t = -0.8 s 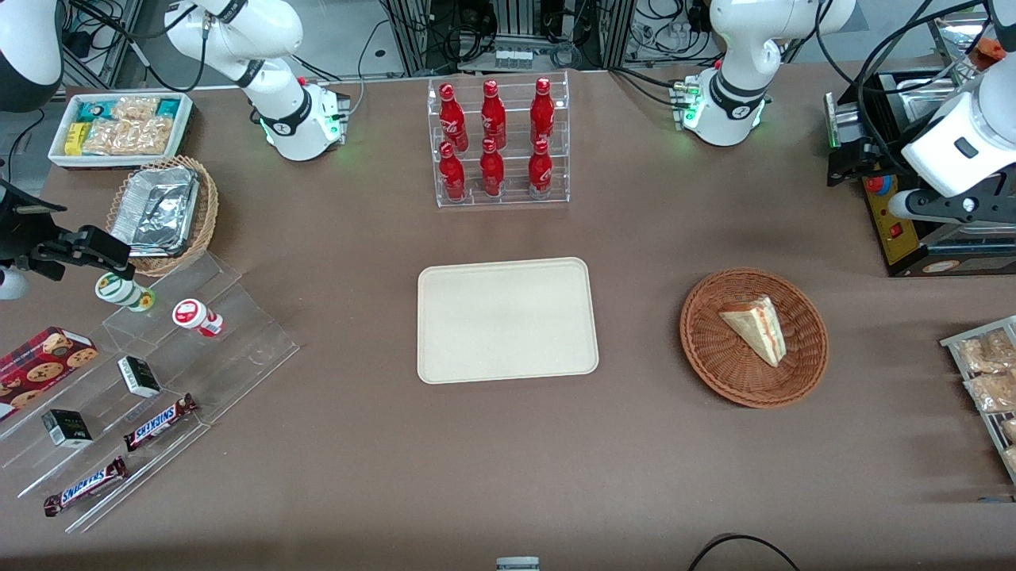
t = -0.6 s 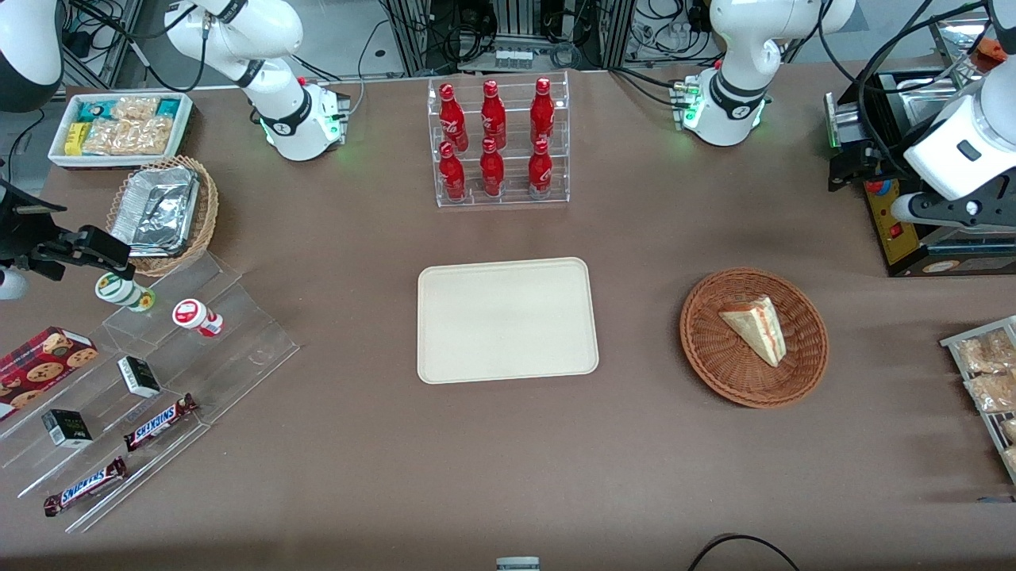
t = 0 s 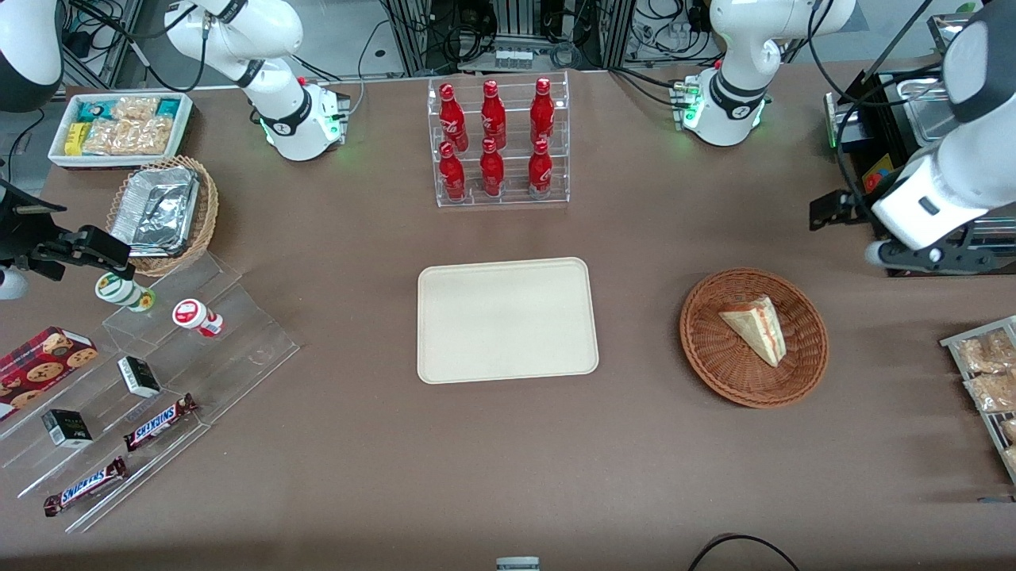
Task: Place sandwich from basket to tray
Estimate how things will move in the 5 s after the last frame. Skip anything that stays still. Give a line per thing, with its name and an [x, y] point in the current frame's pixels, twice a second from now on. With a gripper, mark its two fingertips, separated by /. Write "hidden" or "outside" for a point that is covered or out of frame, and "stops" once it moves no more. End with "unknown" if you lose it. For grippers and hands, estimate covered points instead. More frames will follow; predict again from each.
triangular sandwich: [757, 328] [757, 328] [757, 328] [757, 328] [757, 328] [757, 328] [757, 329] [758, 329] [743, 329] [684, 326] [609, 325]
gripper: [814, 225]/[874, 230] [782, 270]/[834, 272] [768, 294]/[815, 287] [768, 315]/[804, 291] [758, 325]/[790, 298] [752, 330]/[783, 304] [745, 330]/[776, 304] [748, 326]/[766, 310] [758, 315]/[767, 309] [695, 305]/[703, 304] [606, 304]/[613, 302]

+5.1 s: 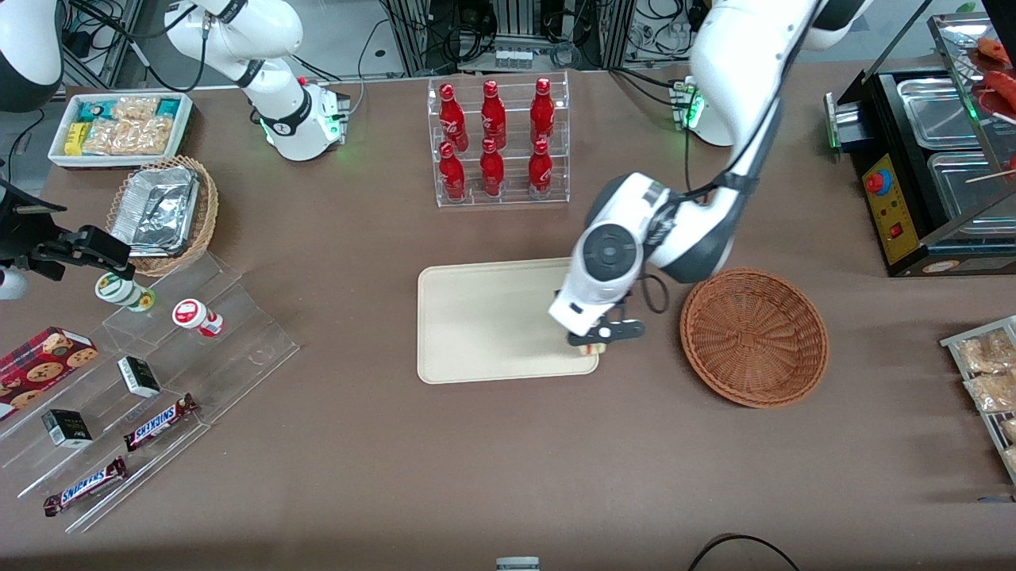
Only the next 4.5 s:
triangular sandwich: [587, 325] [531, 320] [519, 322] [512, 322] stops
gripper: [585, 303]/[592, 301] [528, 301]/[535, 299] [514, 307]/[520, 306] [508, 306]/[515, 305] [494, 313]/[523, 306] [501, 315]/[546, 305] [576, 310]/[626, 305] [687, 296]/[740, 298] [757, 258]/[815, 260] [807, 216]/[869, 218]

